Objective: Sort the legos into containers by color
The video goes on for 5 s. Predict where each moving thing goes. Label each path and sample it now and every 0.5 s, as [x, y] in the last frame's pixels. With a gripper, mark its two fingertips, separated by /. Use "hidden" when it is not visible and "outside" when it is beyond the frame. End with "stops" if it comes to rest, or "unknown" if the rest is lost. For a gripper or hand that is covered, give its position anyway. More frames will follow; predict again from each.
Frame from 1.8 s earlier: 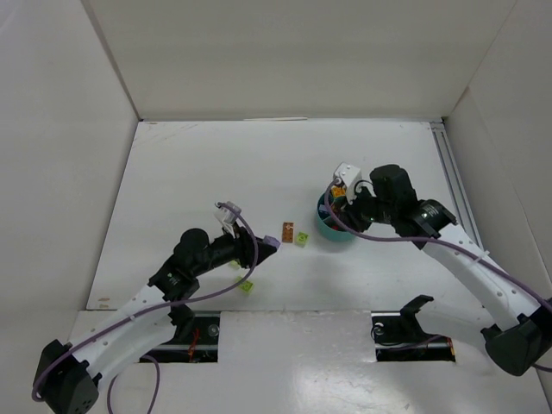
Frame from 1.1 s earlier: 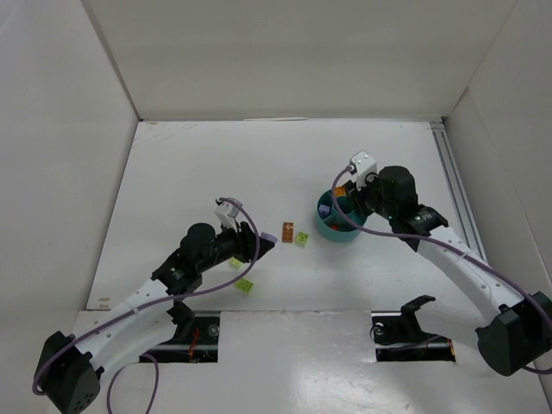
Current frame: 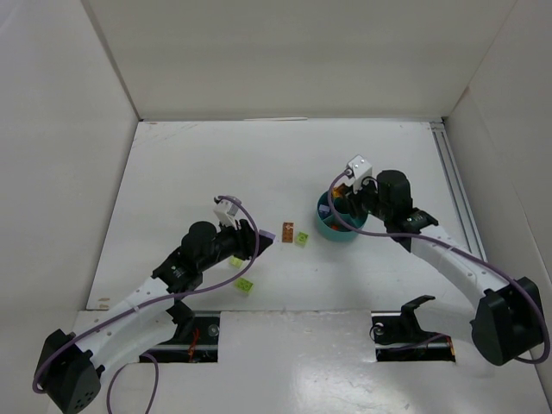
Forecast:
lavender lego brick: [267, 235] [266, 236] [265, 236] [270, 227] hidden hidden hidden [325, 207] [325, 207] hidden [325, 207]
robot's left gripper: [264, 237]/[270, 239] [263, 238]/[269, 240] [262, 238]/[269, 240] [265, 233]/[271, 234] [304, 194]/[311, 195] [320, 200]/[327, 202] [318, 202]/[331, 206] [282, 194]/[311, 198] [211, 254]/[236, 235] [206, 257]/[221, 232] [216, 248]/[225, 233]
robot's right gripper: [340, 200]/[348, 193] [340, 200]/[348, 193] [337, 207]/[347, 199] [339, 204]/[351, 193] [365, 203]/[394, 188] [383, 214]/[415, 203] [385, 214]/[417, 203] [368, 219]/[395, 200] [295, 261]/[304, 232] [300, 246]/[315, 218] [325, 234]/[348, 211]

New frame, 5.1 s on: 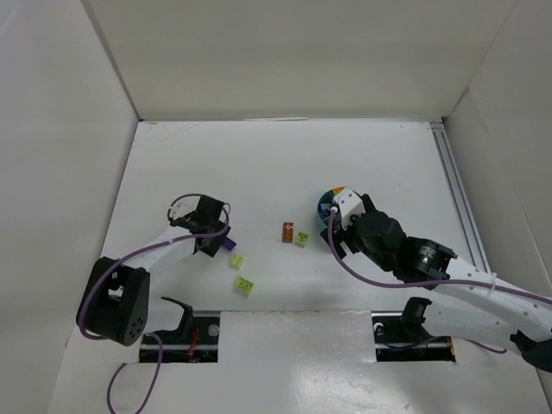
dark purple lego brick: [227, 243] [241, 219] hidden hidden hidden hidden hidden hidden [326, 207] stops
robot's left gripper: [218, 245]/[225, 234] [226, 225]/[233, 218] [297, 176]/[306, 172] [313, 183]/[322, 180] [317, 191]/[327, 189] [317, 197]/[328, 194] [311, 197]/[333, 192] [281, 191]/[314, 180] [225, 240]/[254, 225] [219, 252]/[245, 235] [219, 255]/[245, 237]
robot's right gripper: [329, 234]/[353, 212] [349, 231]/[378, 213] [376, 228]/[410, 217] [379, 228]/[414, 219] [381, 229]/[416, 221] [381, 230]/[416, 221] [381, 230]/[416, 222] [372, 231]/[406, 219] [306, 249]/[321, 222] [286, 254]/[296, 227] [297, 248]/[306, 228]

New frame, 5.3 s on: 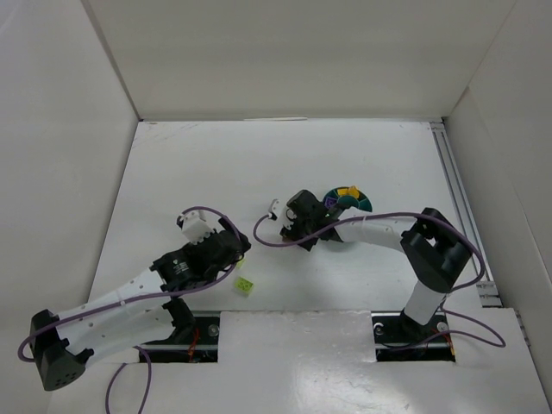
robot's left gripper: [219, 255]/[245, 237] [222, 254]/[248, 237] [228, 249]/[256, 235] [235, 244]/[264, 234] [245, 239]/[275, 233] [274, 228]/[298, 230] [284, 226]/[297, 227] [281, 227]/[289, 227] [297, 181]/[306, 181] [340, 181]/[348, 183] [346, 188]/[355, 190]
robot's right gripper: [299, 244]/[303, 235] [303, 223]/[308, 214] [367, 205]/[375, 199] [363, 215]/[371, 208] [355, 220]/[371, 206] [378, 208]/[401, 196] [377, 211]/[400, 199] [380, 209]/[403, 197] [384, 209]/[408, 197] [391, 207]/[417, 196] [391, 207]/[418, 196]

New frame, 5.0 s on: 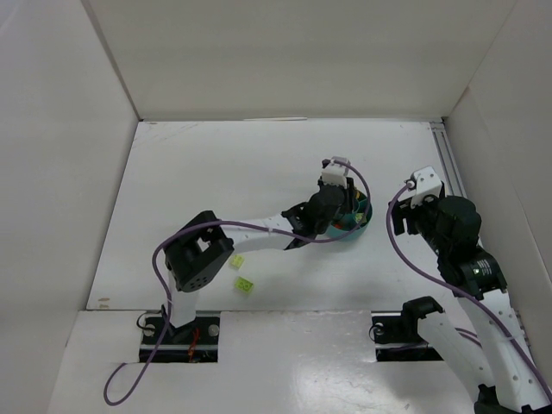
large lime lego brick: [244, 285] [244, 285] [244, 285] [244, 285] [244, 285] hidden hidden [343, 194] [360, 196] [363, 203] [363, 206]
robot's left gripper: [346, 188]/[355, 190] [346, 189]/[362, 192] [309, 183]/[342, 184] [223, 238]/[250, 221] [211, 251]/[235, 231] [209, 252]/[234, 231] [205, 251]/[230, 230] [216, 249]/[243, 231] [216, 248]/[242, 231] [220, 249]/[247, 234] [221, 250]/[247, 235]
robot's right gripper: [391, 207]/[418, 196] [391, 207]/[418, 196] [375, 212]/[399, 196] [282, 281]/[285, 252] [246, 298]/[252, 271] [238, 290]/[241, 278] [239, 288]/[242, 278] [305, 215]/[313, 207] [364, 196]/[374, 191] [360, 208]/[368, 203] [359, 210]/[367, 205]

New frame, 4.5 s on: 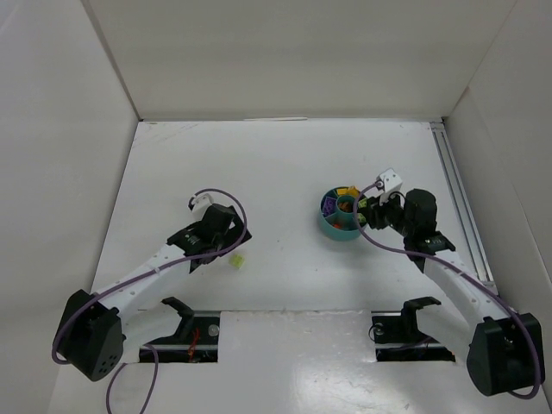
large lime lego brick: [363, 204] [363, 206] [362, 204] [359, 212] [359, 215] stops
robot's left gripper: [220, 249]/[247, 234] [221, 250]/[247, 235] [221, 248]/[247, 233] [221, 247]/[247, 233] [223, 249]/[249, 236] [225, 261]/[246, 251] [228, 266]/[247, 258] [233, 262]/[244, 258] [293, 201]/[306, 202] [357, 189]/[368, 195] [370, 197]/[376, 207]
robot's right gripper: [360, 208]/[368, 202] [359, 209]/[367, 204] [357, 206]/[365, 200] [349, 210]/[363, 198] [352, 209]/[369, 193] [363, 211]/[384, 197] [362, 215]/[383, 201] [363, 216]/[384, 202] [398, 209]/[431, 207] [414, 223]/[447, 228] [410, 223]/[443, 227]

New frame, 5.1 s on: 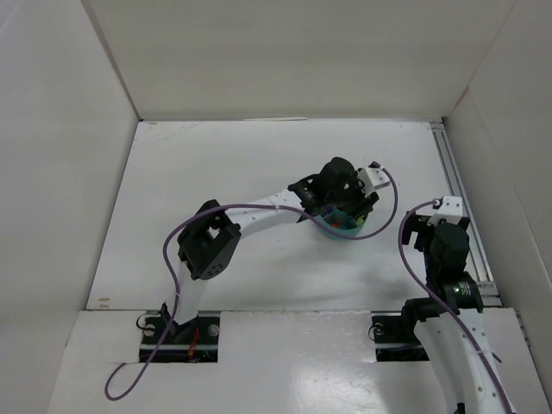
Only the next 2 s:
robot's left gripper: [368, 198]/[372, 208] [365, 200]/[369, 211] [361, 198]/[368, 216] [349, 171]/[368, 199] [221, 211]/[251, 200]

